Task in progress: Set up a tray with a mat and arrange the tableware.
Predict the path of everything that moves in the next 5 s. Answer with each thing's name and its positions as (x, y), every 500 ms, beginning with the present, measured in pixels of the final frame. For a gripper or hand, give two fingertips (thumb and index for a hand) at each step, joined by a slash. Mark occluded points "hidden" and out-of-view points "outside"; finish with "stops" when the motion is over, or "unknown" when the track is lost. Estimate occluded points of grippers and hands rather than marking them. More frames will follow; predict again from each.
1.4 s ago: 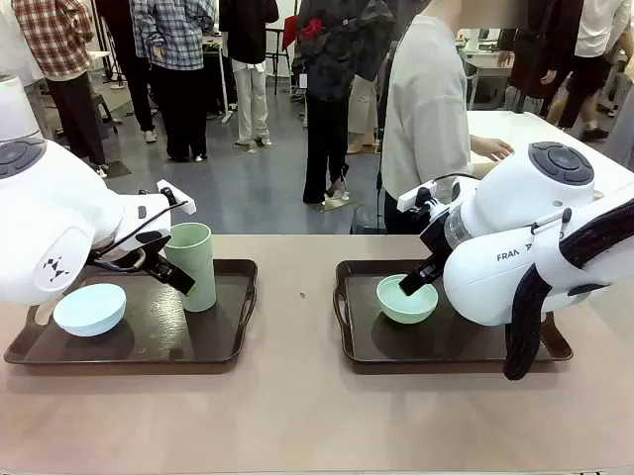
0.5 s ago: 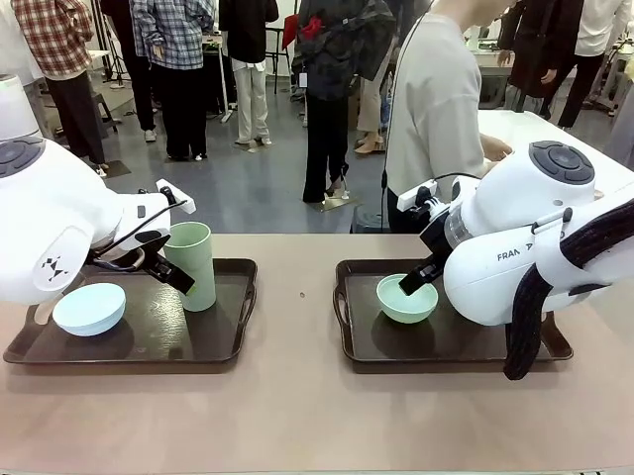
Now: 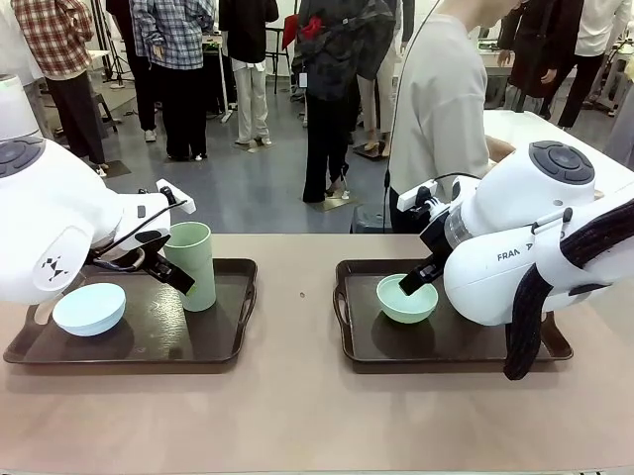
blue cloth mat: hidden hidden (518, 155) (515, 142) (520, 143) (513, 151) (485, 160) (452, 167) (446, 179) (440, 190) (437, 201)
hand on the left: outside outside (538, 153)/(545, 161) (543, 138)/(550, 147) (526, 136)/(536, 151) (503, 142)/(507, 158) (466, 149)/(471, 166) (432, 155)/(433, 173) (421, 166)/(419, 183) (410, 176)/(405, 192) (402, 185)/(395, 201)
hand on the right: (505, 161)/(518, 155) (509, 155)/(525, 152) (513, 148)/(531, 148) (511, 131)/(530, 131) (506, 129)/(526, 128) (502, 134)/(520, 134) (485, 139)/(499, 141) (461, 148)/(473, 149) (461, 159)/(474, 163) (461, 169)/(475, 177) (463, 179)/(477, 189)
robot's left gripper: (187, 291)/(155, 270) (170, 280)/(137, 259) (145, 298)/(112, 275) (108, 306)/(67, 283) (107, 301)/(67, 282) (54, 275)/(33, 281) outside outside outside stops
robot's right gripper: (439, 267)/(405, 290) (446, 257)/(410, 277) (514, 280)/(470, 302) (566, 304)/(517, 331) (575, 305)/(525, 327) outside/(594, 304) outside outside outside stops

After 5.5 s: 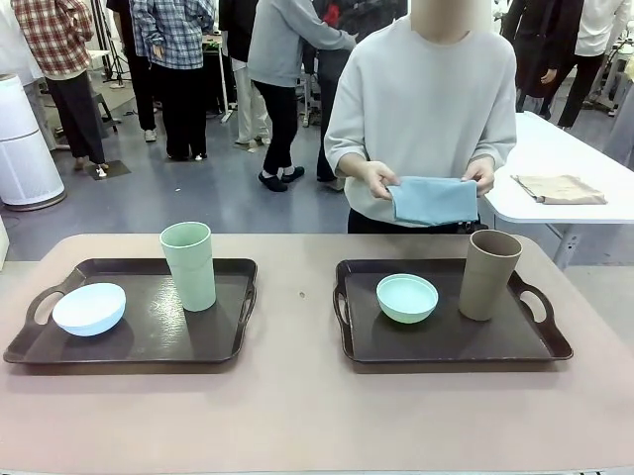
blue cloth mat: (434, 200) (427, 201) (418, 198) (408, 195) (392, 188) (402, 178) (409, 177) (417, 175) (422, 175) (419, 182) (418, 185)
hand on the left: (399, 183)/(391, 198) (391, 182)/(383, 197) (384, 179)/(378, 193) (379, 171)/(375, 185) (385, 148)/(389, 161) (392, 137)/(404, 149) (398, 133)/(405, 145) (403, 130)/(406, 141) (407, 128)/(408, 139) (408, 135)/(411, 142) (407, 135)/(411, 141)
hand on the right: (463, 178)/(477, 189) (457, 179)/(470, 189) (445, 176)/(458, 186) (433, 178)/(445, 190) (418, 192)/(419, 208) (419, 165)/(419, 199) (419, 151)/(417, 177) (420, 138)/(414, 155) (420, 128)/(412, 139) (422, 133)/(414, 144) (427, 133)/(420, 141)
robot's left gripper: outside outside outside outside outside (98, 163)/(60, 179) (193, 221)/(143, 227) (173, 203)/(125, 209) (240, 189)/(188, 190) (330, 221)/(275, 214) (348, 223)/(295, 218)
robot's right gripper: outside outside outside outside outside outside outside outside (590, 230)/(632, 241) (581, 241)/(623, 262) (541, 236)/(561, 259)

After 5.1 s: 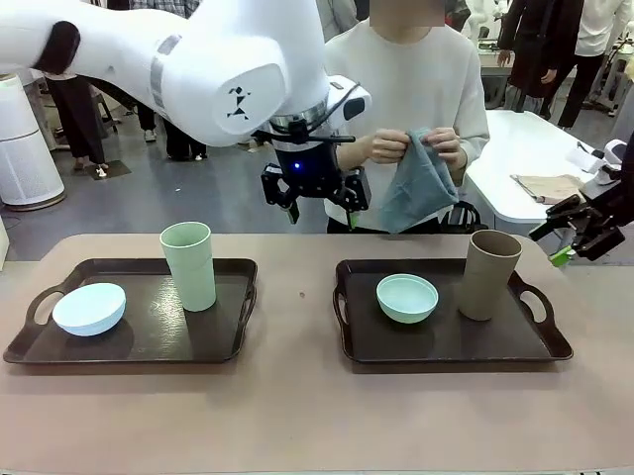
tall brown cup: (488, 274) (488, 274) (488, 274) (484, 273) (482, 273) (482, 276) (478, 276) (475, 274) (473, 272) stops
blue cloth mat: (418, 185) (406, 181) (416, 185) (416, 187) (413, 187) (415, 184) (419, 184) (409, 199) (404, 204) stops
hand on the left: (406, 135)/(410, 141) (378, 132)/(382, 139) (363, 136)/(367, 143) outside (404, 102)/(410, 110) (407, 109)/(412, 117) outside outside outside outside outside
hand on the right: (428, 133)/(422, 140) (445, 145)/(440, 152) (472, 162)/(477, 175) (465, 170)/(470, 178) (449, 160)/(449, 169) (429, 134)/(423, 141) (437, 124)/(431, 129) (430, 141)/(424, 145) (416, 143)/(410, 149) (411, 144)/(406, 153) (414, 147)/(408, 159)
robot's left gripper: (350, 224)/(297, 219) (355, 226)/(302, 223) (379, 237)/(326, 236) (395, 250)/(343, 250) (391, 257)/(343, 258) (394, 264)/(347, 266) (399, 271)/(353, 273) (398, 282)/(353, 283) (388, 300)/(357, 300) (390, 298)/(364, 299) (380, 300)/(376, 300)
robot's right gripper: (536, 239)/(554, 262) (533, 241)/(552, 264) (511, 240)/(530, 264) (499, 249)/(516, 271) (489, 255)/(513, 278) (481, 267)/(508, 290) (465, 274)/(490, 296) (457, 278)/(481, 301) (460, 290)/(466, 295) (459, 286)/(469, 296) (457, 285)/(471, 297)

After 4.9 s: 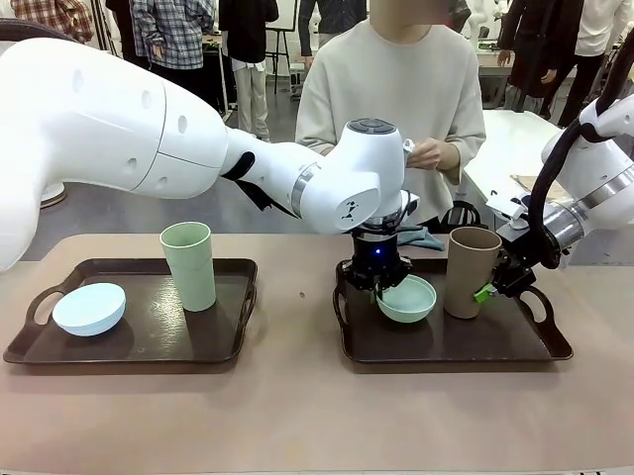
light green bowl: (406, 298) (406, 290) (407, 226) (411, 208) (408, 215) stops
tall brown cup: (471, 271) (474, 266) (513, 186) (527, 175) stops
blue cloth mat: (402, 206) (404, 203) (416, 176) (422, 164) (419, 218) (436, 253) (445, 286) (459, 333) (457, 332) stops
hand on the left: outside outside (319, 129)/(327, 134) (320, 94)/(326, 99) (335, 163)/(338, 174) (341, 253)/(342, 267) (348, 287)/(349, 300) (363, 311)/(353, 342) (330, 264)/(325, 277) (333, 255)/(327, 267) (324, 220)/(321, 225)
hand on the right: (413, 146)/(407, 158) (415, 150)/(409, 162) (492, 118)/(487, 124) (515, 89)/(507, 103) (510, 185)/(507, 199) (556, 245)/(553, 262) (592, 287)/(596, 302) (576, 330)/(611, 351) (499, 258)/(519, 272) (492, 253)/(506, 256) (456, 220)/(459, 226)
robot's left gripper: (381, 300)/(374, 301) (378, 293)/(376, 293) (374, 234)/(372, 234) (376, 213)/(374, 214) stops
robot's right gripper: (456, 281)/(476, 299) (460, 275)/(479, 294) (489, 205)/(512, 224) (500, 193)/(525, 212) stops

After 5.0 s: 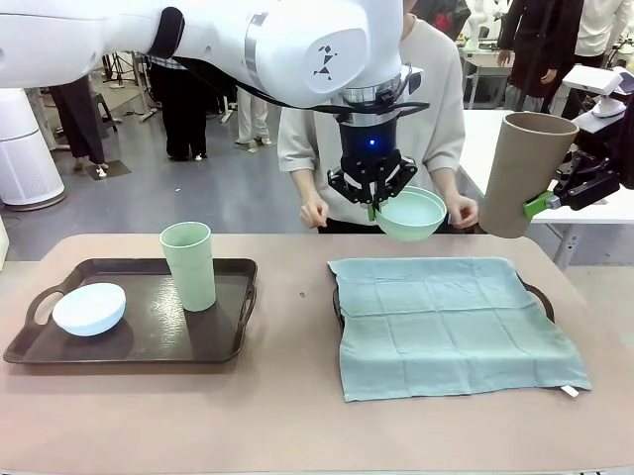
light green bowl: (410, 214) (407, 222) (402, 257) (404, 272) (406, 278) (409, 283) (411, 288) (408, 294) stops
tall brown cup: (525, 173) (522, 191) (512, 231) (507, 251) (503, 259) (499, 267) (494, 274) (492, 278) (496, 279) (501, 280) (502, 280)
beige cloth mat: (559, 189) (559, 189) (559, 189) (559, 189) (559, 189) (559, 189) (559, 189) (559, 189) (558, 189) (558, 190) (542, 184)
hand on the left: (324, 220)/(321, 225) (326, 230)/(317, 235) (329, 230)/(321, 234) (332, 230)/(324, 234) (380, 220)/(375, 225) (439, 208)/(439, 212) (498, 195)/(503, 200) (536, 186)/(539, 199) (555, 184)/(558, 198) (569, 185)/(573, 197) (547, 170)/(554, 185)
hand on the right: (456, 220)/(459, 226) (447, 230)/(458, 235) (455, 233)/(466, 237) (458, 233)/(468, 237) (468, 214)/(479, 216) (482, 190)/(494, 190) (495, 166)/(508, 163) (506, 167)/(520, 162) (517, 169)/(532, 167) (528, 172)/(543, 172) (519, 162)/(536, 162)
robot's left gripper: (377, 216)/(374, 217) (375, 221)/(372, 222) (370, 260)/(368, 261) (375, 277)/(373, 277) (373, 279)/(371, 279) (375, 285)/(373, 285) (384, 290)/(382, 290) (401, 288)/(369, 291) (412, 288)/(375, 291) (448, 291)/(398, 290) (420, 280)/(367, 277)
robot's right gripper: (499, 191)/(524, 211) (497, 202)/(522, 223) (490, 245)/(513, 269) (487, 263)/(508, 287) (487, 265)/(508, 288) (483, 278)/(503, 301) (478, 281)/(496, 305) (479, 279)/(500, 308) (488, 272)/(511, 300) (516, 264)/(535, 290) (556, 248)/(558, 268)

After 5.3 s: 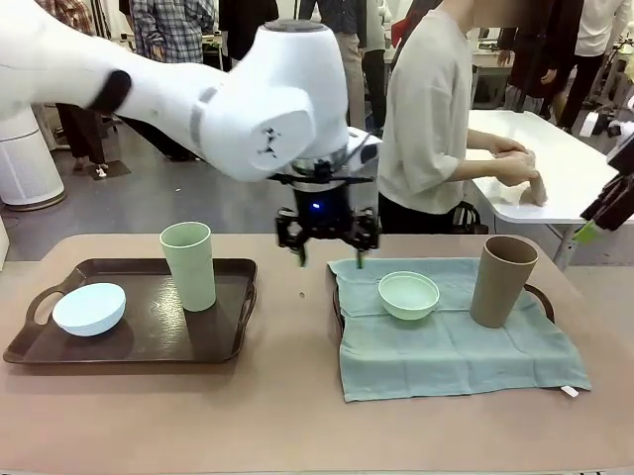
beige cloth mat: (531, 179) (501, 177) (455, 180) (388, 177) (309, 171) (248, 172) (205, 179) (181, 187) (163, 194) (160, 195) (158, 197)
hand on the left: (528, 159)/(538, 175) (486, 158)/(491, 171) (427, 159)/(429, 171) (368, 158)/(370, 169) (316, 155)/(320, 165) (267, 158)/(271, 168) (227, 169)/(230, 181) (206, 176)/(213, 188) (193, 177)/(205, 188) stops
hand on the right: (511, 154)/(529, 153) (497, 152)/(512, 153) (466, 158)/(478, 160) (395, 155)/(405, 158) (301, 145)/(302, 151) (236, 144)/(229, 146) (195, 153)/(184, 149) (164, 160)/(149, 157) (136, 166)/(116, 167) (127, 167)/(105, 172) (124, 169)/(102, 175)
robot's left gripper: (361, 265)/(308, 263) (281, 231)/(222, 232) (269, 228)/(209, 230) (273, 228)/(214, 229) (273, 227)/(214, 229) (214, 239)/(158, 237) (91, 244)/(36, 249) (28, 241)/outside (37, 242)/outside outside outside
robot's right gripper: (587, 221)/(581, 240) (610, 201)/(585, 224) (601, 196)/(573, 219) (602, 197)/(575, 220) (602, 197)/(575, 220) (632, 222)/(599, 240) outside outside outside outside outside

